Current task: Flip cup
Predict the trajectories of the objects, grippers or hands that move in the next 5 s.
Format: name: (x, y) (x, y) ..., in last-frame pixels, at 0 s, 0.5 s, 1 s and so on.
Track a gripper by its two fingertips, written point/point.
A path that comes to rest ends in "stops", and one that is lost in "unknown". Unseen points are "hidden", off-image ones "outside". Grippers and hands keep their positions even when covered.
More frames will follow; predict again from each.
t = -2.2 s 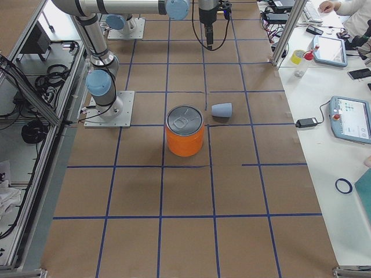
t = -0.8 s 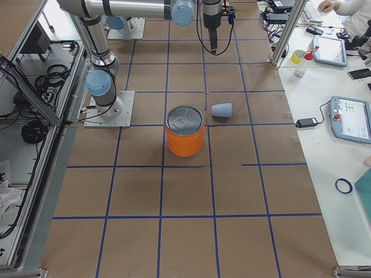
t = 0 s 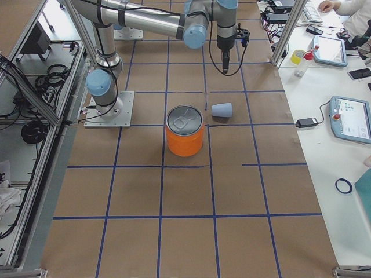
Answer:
robot's right gripper: (225, 61)/(225, 73) (233, 84)/(234, 96) (232, 95)/(233, 107) (229, 99)/(229, 111) (226, 104)/(228, 115) (226, 106)/(227, 118) (227, 108)/(228, 119) (228, 107)/(229, 119) (228, 108)/(228, 119) (227, 110)/(227, 118) (227, 111)/(227, 115)

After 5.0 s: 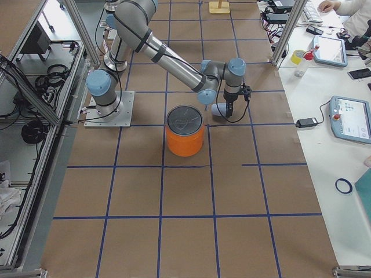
light blue cup: (222, 109) (219, 96) (216, 84) (214, 73) (212, 66) (210, 60) (209, 54) (208, 54) stops
robot's right gripper: (227, 111)/(227, 115) (224, 101)/(225, 105) (222, 83)/(224, 87) (215, 67)/(218, 70) (209, 58)/(213, 59) (207, 54)/(212, 54) (206, 54)/(211, 53) (205, 52)/(209, 51) stops

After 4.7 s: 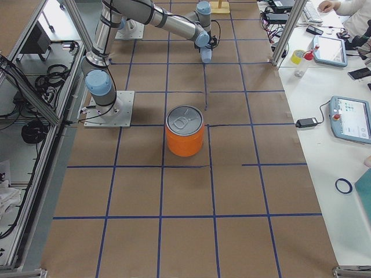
robot's left gripper: outside outside outside outside outside outside outside outside/(205, 7) (205, 19)/(207, 26) (205, 33)/(207, 37) (207, 40)/(210, 40)
robot's right gripper: (203, 53)/(208, 52) (202, 52)/(207, 51) (202, 53)/(206, 52) (202, 52)/(208, 51) (197, 51)/(210, 49) (198, 51)/(211, 49) (201, 48)/(214, 46) (203, 43)/(217, 43) (203, 41)/(217, 45) (197, 33)/(210, 41) (196, 26)/(203, 37)

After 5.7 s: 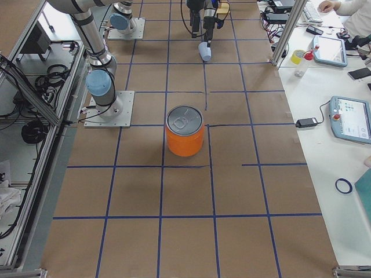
light blue cup: (205, 51) (210, 46) (215, 39) (220, 26) (223, 19) (222, 20) stops
robot's left gripper: (206, 49)/(209, 47) (209, 48)/(210, 47) (220, 36)/(220, 36) (226, 22)/(226, 22) (226, 20)/(227, 20) (226, 20)/(226, 20) (223, 23)/(223, 24) (223, 19)/(224, 24) (219, 6)/(220, 13) outside outside

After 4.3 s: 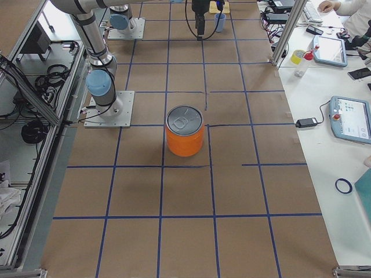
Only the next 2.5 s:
robot's left gripper: outside/(211, 3) outside outside outside stops

